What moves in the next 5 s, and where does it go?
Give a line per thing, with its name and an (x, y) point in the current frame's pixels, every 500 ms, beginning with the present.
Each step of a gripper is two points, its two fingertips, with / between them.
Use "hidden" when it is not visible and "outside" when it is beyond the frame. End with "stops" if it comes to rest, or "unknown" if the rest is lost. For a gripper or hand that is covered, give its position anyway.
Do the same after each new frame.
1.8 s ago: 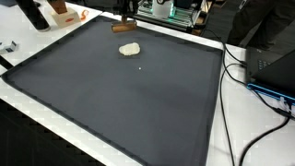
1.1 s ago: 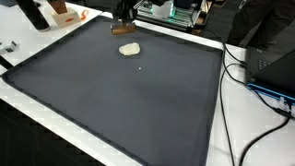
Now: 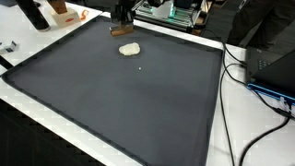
wooden hand roller: (122, 27) (120, 29) (119, 31) (118, 29) (119, 22) (120, 15) (122, 9) (126, 5) (129, 5) (133, 12) (137, 22)
gripper: (119, 13)/(122, 23) (117, 15)/(121, 25) (115, 17)/(119, 26) (112, 15)/(118, 24) (109, 7)/(116, 16) outside/(119, 2) outside outside outside outside (130, 5)/(140, 2)

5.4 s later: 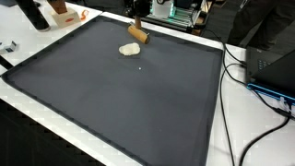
wooden hand roller: (139, 30) (135, 37) (134, 39) (134, 40) (133, 41) (132, 42) (129, 43) (126, 44) (129, 43) (133, 41) (137, 39)
gripper: (133, 17)/(141, 13) (130, 24)/(138, 21) (129, 27)/(137, 24) (131, 28)/(138, 24) (131, 28)/(138, 25) (128, 29)/(136, 26) (123, 30)/(132, 28) (120, 32)/(129, 31) (123, 32)/(132, 29) (128, 31)/(136, 27) (132, 30)/(139, 25)

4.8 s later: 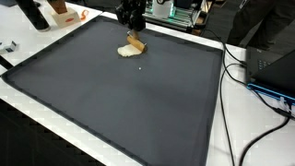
wooden hand roller: (136, 40) (138, 38) (138, 30) (134, 14) (129, 4) (128, 4) (128, 3) (137, 13) (143, 21) (143, 25) (143, 30)
gripper: (130, 30)/(138, 26) (133, 29)/(140, 25) (132, 20)/(140, 15) outside outside outside outside outside (128, 7)/(138, 1) (129, 15)/(137, 9) (128, 19)/(135, 13)

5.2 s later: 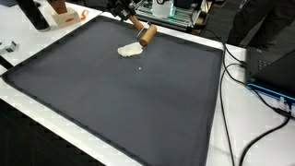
wooden hand roller: (143, 31) (146, 36) (147, 39) (145, 35) (142, 31) (133, 23) (124, 16) (117, 11) (114, 10) (111, 9) (111, 11)
gripper: (128, 21)/(135, 15) (131, 27)/(136, 22) (134, 29)/(138, 26) (133, 27)/(137, 25) (128, 19)/(134, 19) (120, 5)/(127, 7) outside outside outside outside outside

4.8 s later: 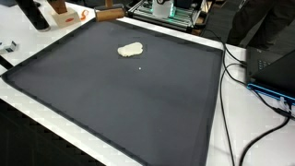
wooden hand roller: (109, 10) (114, 13) (118, 16) (119, 19) (119, 23) (117, 26) (116, 30) (117, 33) (118, 34) (117, 30) (118, 25)
gripper: outside outside/(114, 1) outside/(117, 7) (114, 3)/(119, 13) (114, 6)/(119, 16) (113, 9)/(118, 19) (110, 15)/(115, 24) (110, 20)/(116, 28) (110, 20)/(117, 27) (107, 13)/(115, 19) (105, 4)/(116, 7)

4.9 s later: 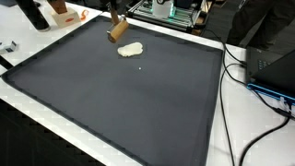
wooden hand roller: (117, 25) (122, 20) (127, 14) (129, 12) (132, 17) (135, 27) (136, 34) (136, 38) (135, 40) (132, 43) (130, 44)
gripper: (105, 5)/(116, 9) outside outside outside outside (127, 14)/(137, 10) (130, 22)/(138, 18) (131, 28)/(137, 23) (130, 30)/(137, 25) (127, 31)/(134, 27) (122, 33)/(130, 31)

